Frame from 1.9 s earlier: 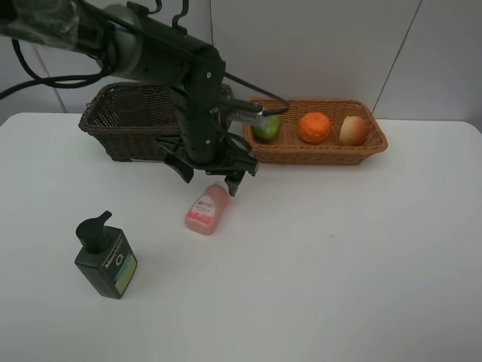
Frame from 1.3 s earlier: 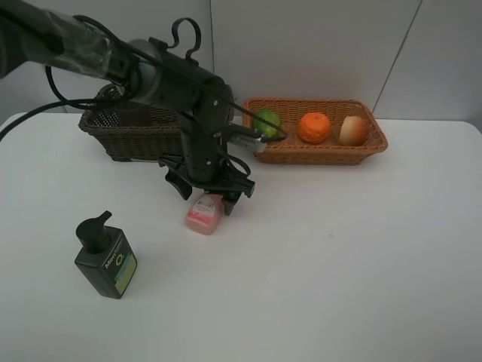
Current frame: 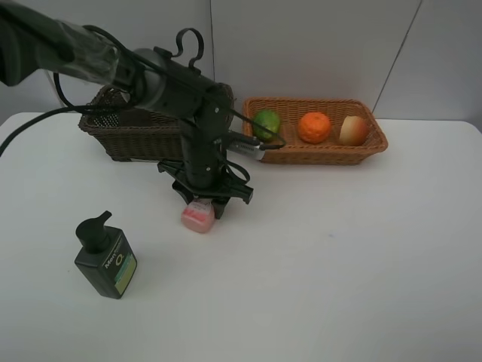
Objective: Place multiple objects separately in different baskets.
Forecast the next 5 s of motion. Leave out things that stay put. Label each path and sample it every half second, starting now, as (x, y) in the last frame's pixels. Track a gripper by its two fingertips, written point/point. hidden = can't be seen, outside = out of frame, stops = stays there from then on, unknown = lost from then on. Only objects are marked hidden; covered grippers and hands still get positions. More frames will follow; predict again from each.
pink bottle with white cap: (203, 208) (195, 154) (186, 112) (178, 83) (180, 106) (185, 121) stops
black robot gripper: (190, 208)/(218, 218) (182, 156)/(215, 166) (172, 115)/(202, 121) (164, 88)/(190, 92) (164, 104)/(194, 108) (165, 111)/(199, 115) (158, 110)/(197, 121) (131, 135)/(178, 150) (78, 194)/(139, 209) (74, 218)/(129, 232) (78, 240)/(132, 252)

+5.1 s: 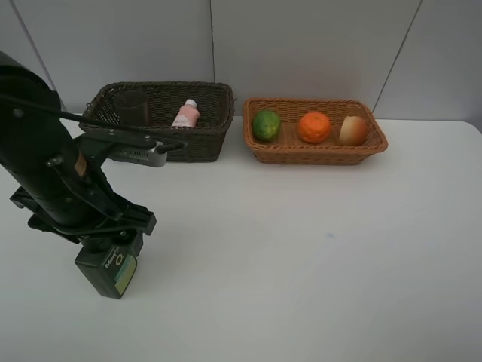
dark green pump bottle: (106, 257) (106, 257) (106, 257) (108, 249) (112, 198) (113, 89) (134, 75) (149, 95) (150, 106) (149, 114) (149, 115)
black robot gripper: (81, 245)/(135, 256) (83, 248)/(127, 257) (85, 250)/(120, 258) (87, 242)/(122, 249) (90, 190)/(127, 197) (91, 80)/(128, 87) (118, 73)/(146, 79) (135, 97)/(161, 102) (133, 104)/(163, 109) (130, 109)/(163, 113) (82, 108)/(112, 114)

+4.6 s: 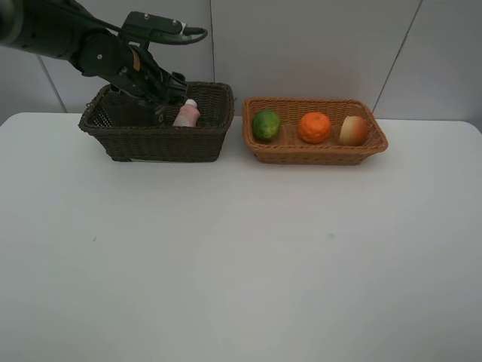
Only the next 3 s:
black robot gripper: (130, 109)/(163, 113) (76, 108)/(105, 114) (22, 106)/(47, 116) outside outside outside outside

